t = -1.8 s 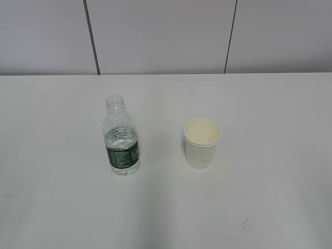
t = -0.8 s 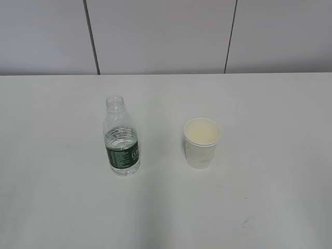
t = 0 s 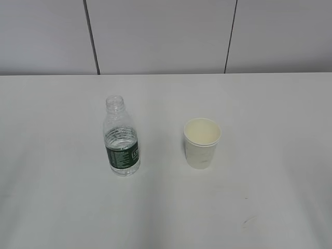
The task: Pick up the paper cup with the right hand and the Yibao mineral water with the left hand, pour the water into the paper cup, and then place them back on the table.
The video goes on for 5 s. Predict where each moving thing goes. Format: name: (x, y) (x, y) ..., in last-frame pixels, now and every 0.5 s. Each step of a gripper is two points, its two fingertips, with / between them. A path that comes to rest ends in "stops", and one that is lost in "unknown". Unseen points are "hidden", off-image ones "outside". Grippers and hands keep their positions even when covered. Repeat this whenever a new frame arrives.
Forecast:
robot's left gripper: outside outside outside outside outside outside outside (6, 131)/(28, 136) (40, 134)/(59, 143) (46, 151)/(63, 159) (48, 151)/(65, 160)
robot's right gripper: outside outside outside outside outside outside (300, 135)/(329, 127) (270, 155)/(294, 146) (256, 170)/(277, 159) (234, 160)/(252, 145) (217, 160)/(235, 143)

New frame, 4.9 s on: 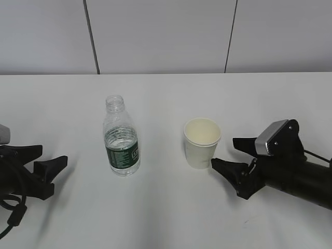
clear water bottle with green label: (121, 137) (121, 137) (121, 137) (121, 137) (121, 137) (121, 137) (121, 137) (124, 134) (129, 128) stops
robot's left gripper: (48, 151)/(65, 160) (48, 151)/(65, 159) (48, 151)/(65, 159) (50, 152)/(67, 160) (50, 152)/(67, 160) (53, 149)/(70, 158) (66, 142)/(83, 156) (93, 137)/(109, 151) (115, 133)/(130, 146) (129, 125)/(143, 138) (130, 124)/(145, 136)
robot's right gripper: (222, 158)/(241, 142) (211, 159)/(227, 141) (204, 156)/(218, 137) (202, 157)/(215, 139) (200, 155)/(212, 138) (201, 154)/(211, 140) stops

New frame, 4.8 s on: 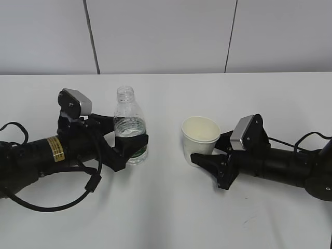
clear water bottle with green label: (130, 127) (129, 126) (128, 126) (128, 125) (125, 116) (124, 104) (126, 107) stops
white paper cup: (200, 141) (200, 142) (198, 144) (195, 148) (171, 159) (168, 156) (157, 160) (155, 163) (155, 164) (155, 167) (154, 170)
robot's left gripper: (130, 124)/(145, 137) (130, 123)/(142, 133) (131, 124)/(140, 131) (131, 123)/(140, 132) (128, 111)/(137, 123) (128, 98)/(135, 114) (129, 97)/(134, 114) (131, 98)/(133, 114) (132, 98)/(132, 113) stops
robot's right gripper: (202, 152)/(212, 139) (202, 153)/(211, 139) (201, 156)/(210, 142) (198, 159)/(206, 144) (177, 170)/(183, 152) (173, 166)/(179, 149) (162, 170)/(167, 151) (162, 173)/(167, 154) (162, 172)/(167, 153) (162, 176)/(166, 156) (161, 178)/(166, 158)

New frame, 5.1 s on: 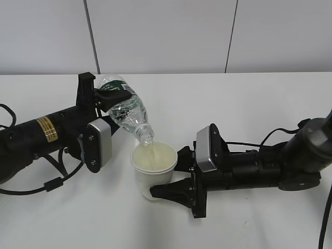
clear water bottle with green label: (125, 107) (125, 107) (125, 107) (125, 107) (125, 107) (125, 107) (126, 106) (124, 111) (122, 118) (128, 133) (135, 145)
white paper cup: (154, 171) (154, 173) (154, 173) (154, 173) (154, 173) (154, 173) (154, 173) (160, 165) (171, 155) (188, 144) (200, 136)
robot's left gripper: (131, 97)/(131, 112) (131, 97)/(131, 111) (131, 96)/(131, 111) (131, 96)/(131, 111) (131, 96)/(131, 111) (131, 96)/(131, 111) (130, 96)/(132, 112) (127, 97)/(136, 110) (125, 117)/(134, 127) (136, 136)/(142, 149) (141, 147)/(146, 162)
robot's right gripper: (161, 180)/(165, 159) (162, 183)/(165, 162) (162, 182)/(165, 161) (162, 182)/(165, 161) (162, 182)/(165, 161) (162, 182)/(165, 161) (162, 182)/(165, 162) (162, 177)/(166, 156) (178, 165)/(183, 147) (200, 149)/(208, 135) (205, 144)/(215, 132)

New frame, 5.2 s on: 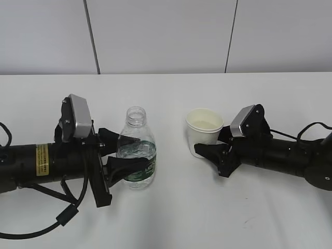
clear water bottle with green label: (137, 149) (130, 134) (141, 124) (146, 127) stops
white paper cup: (204, 133) (211, 143) (210, 148) (211, 146) (213, 144) stops
robot's left gripper: (141, 148)/(146, 162) (128, 130)/(136, 140) (142, 122)/(150, 133) (148, 124)/(157, 133) (145, 119)/(161, 135) (141, 122)/(157, 138) (140, 121)/(156, 137) (125, 125)/(142, 141) (67, 115)/(89, 124) (37, 110)/(62, 115) (9, 103)/(37, 108)
robot's right gripper: (206, 144)/(217, 132) (213, 156)/(224, 143) (212, 159)/(223, 145) (214, 157)/(225, 143) (214, 156)/(225, 142) (216, 156)/(227, 143) (214, 159)/(229, 141) (227, 165)/(246, 149) (265, 162)/(292, 152) (290, 137)/(318, 141) (291, 139)/(320, 142)

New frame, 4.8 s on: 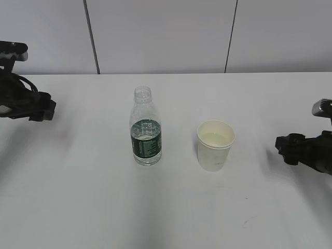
robot's left gripper: (18, 105)/(45, 110) outside/(16, 130) outside outside outside outside outside stops
robot's right gripper: (288, 143)/(316, 147) (315, 140)/outside (322, 141)/outside outside outside outside outside stops

